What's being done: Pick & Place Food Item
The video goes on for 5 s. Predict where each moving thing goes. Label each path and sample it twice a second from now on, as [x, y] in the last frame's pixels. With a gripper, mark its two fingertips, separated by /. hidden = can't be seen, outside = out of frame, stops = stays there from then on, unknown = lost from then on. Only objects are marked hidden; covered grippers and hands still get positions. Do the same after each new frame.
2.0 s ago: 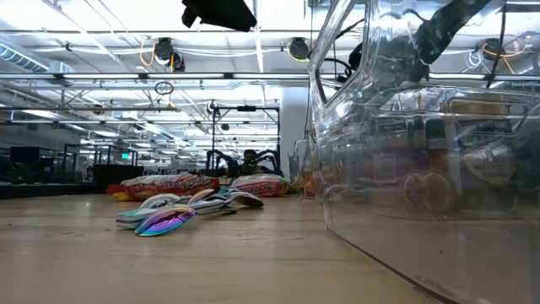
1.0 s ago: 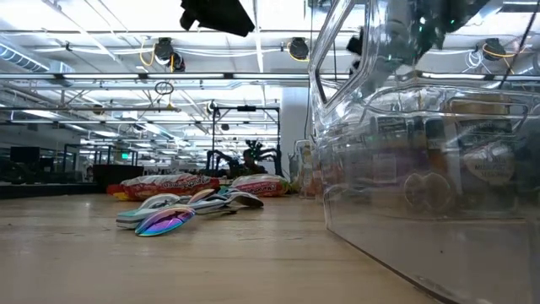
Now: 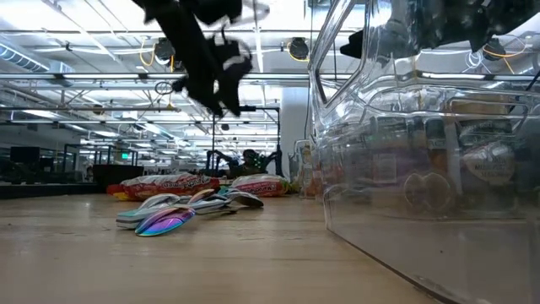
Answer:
orange ramen packet: [164, 187] [165, 187] [161, 187] [162, 170] [205, 120] [253, 51] [272, 25] [275, 31] [279, 38] [300, 60] [339, 122]
robot's left gripper: [224, 116]/[239, 115] [190, 177]/[206, 178] [181, 180]/[191, 183] [181, 166]/[181, 167] [217, 102]/[218, 102] [274, 7]/[274, 6] outside outside outside outside outside
robot's right gripper: [351, 37]/[343, 48] [352, 40]/[344, 51] [352, 38]/[343, 49] [352, 38]/[343, 49] [351, 37]/[343, 48] [342, 33]/[331, 45] [323, 3]/[306, 18] outside/[302, 4] [315, 3]/[314, 3] [331, 40]/[331, 40] [345, 99]/[345, 99]

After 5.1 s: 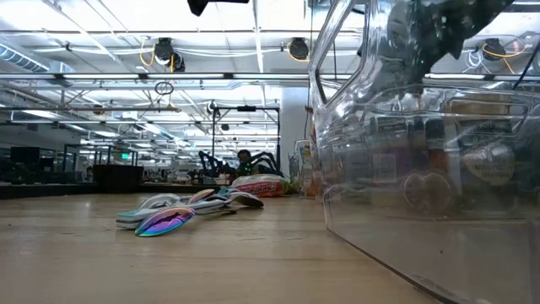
white, red and green ramen packet: [262, 186] [262, 186] [262, 186] [262, 186] [262, 186] [262, 186] [261, 186] [256, 185] [246, 176] [248, 125] [270, 74]
robot's left gripper: outside outside outside [251, 5]/[252, 3] [253, 73]/[255, 73] [237, 130]/[245, 128] [227, 183]/[244, 180] [232, 185]/[238, 184] [226, 175]/[226, 175] [238, 101]/[238, 101] [258, 44]/[258, 44]
robot's right gripper: [346, 106]/[346, 106] [360, 138]/[359, 138] [361, 126]/[358, 126] [351, 114]/[352, 115] [346, 83]/[346, 84] [347, 77]/[347, 78] [347, 77]/[347, 78] [347, 77]/[347, 78] [347, 77]/[347, 78] [346, 73]/[345, 74] [341, 37]/[337, 46]

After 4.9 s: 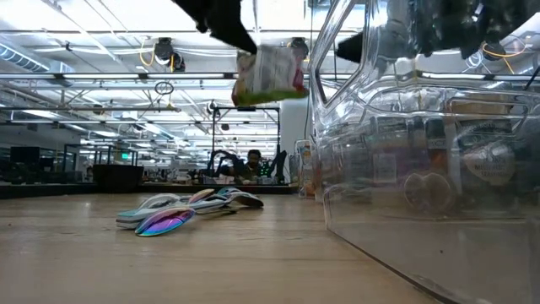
white, red and green ramen packet: [270, 76] [272, 59] [270, 58] [273, 59] hidden hidden hidden hidden [325, 152] [319, 165] [319, 165]
robot's left gripper: [256, 50]/[256, 50] [260, 31]/[260, 31] [261, 31]/[261, 31] [262, 30]/[262, 30] [257, 2]/outside [255, 21]/[264, 9] [256, 22]/[265, 10] [255, 25]/[264, 13] [255, 26]/[264, 13] [247, 39]/[257, 25] [221, 134]/[239, 129]
robot's right gripper: [341, 46]/[339, 52] [330, 12]/[318, 35] [302, 27]/[297, 45] [300, 35]/[300, 36] [320, 41]/[320, 42] [355, 71]/[355, 71] [346, 99]/[346, 99] [336, 121]/[336, 121] [338, 117]/[338, 118] [350, 72]/[345, 83] outside/[364, 18]

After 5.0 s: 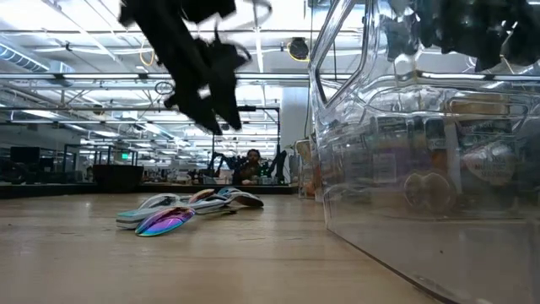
teal-handled utensil: [197, 198] [197, 198] [197, 198] [194, 198] [194, 198] [198, 188] [217, 136] [237, 83] [258, 19] [261, 2] [267, 3]
robot's left gripper: [221, 134]/[239, 129] [221, 195]/[242, 191] [218, 192]/[239, 190] [217, 186]/[238, 184] [194, 182]/[217, 183] [200, 199]/[216, 200] [209, 195]/[211, 196] [233, 113]/[234, 112] outside outside outside
robot's right gripper: outside/[364, 18] [369, 11]/[359, 26] [370, 11]/[359, 26] [369, 13]/[359, 28] [369, 14]/[359, 29] [369, 14]/[359, 29] [369, 14]/[359, 29] [369, 15]/[359, 30] outside outside outside

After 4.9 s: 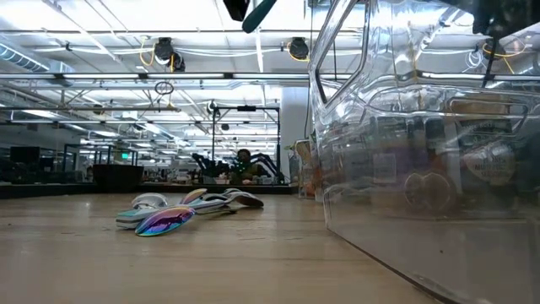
teal-handled utensil: [267, 3] [268, 2] [268, 2] hidden hidden [530, 225] stops
iridescent spoon: [213, 199] [213, 199] [213, 199] [213, 199] [213, 199] [213, 199] [213, 199] [213, 199] [213, 199] [213, 199] [217, 172]
robot's left gripper: outside outside outside [283, 2]/outside [282, 6]/outside [278, 14]/outside [231, 99]/[247, 90] [213, 174]/[232, 174] [210, 190]/[229, 191] [213, 197]/[227, 198] [217, 197]/[219, 197]

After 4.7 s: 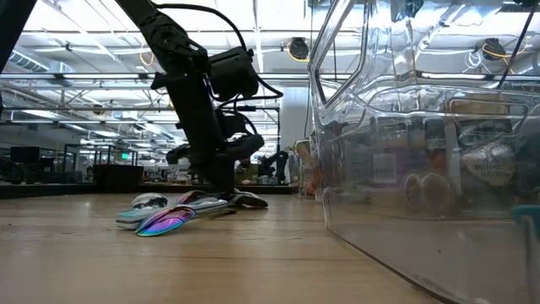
iridescent spoon: [213, 199] [219, 153] [226, 107] [229, 67] [219, 54] [153, 43] [201, 21] [248, 24] [276, 25] [284, 16] [297, 3]
robot's left gripper: [217, 198]/[221, 199] [218, 184]/[218, 184] [242, 94]/[242, 94] [258, 58]/[258, 58] [244, 33]/[244, 33] [169, 19]/[169, 18] outside outside outside outside outside
robot's right gripper: outside outside outside outside outside outside/[366, 10] outside outside outside outside outside

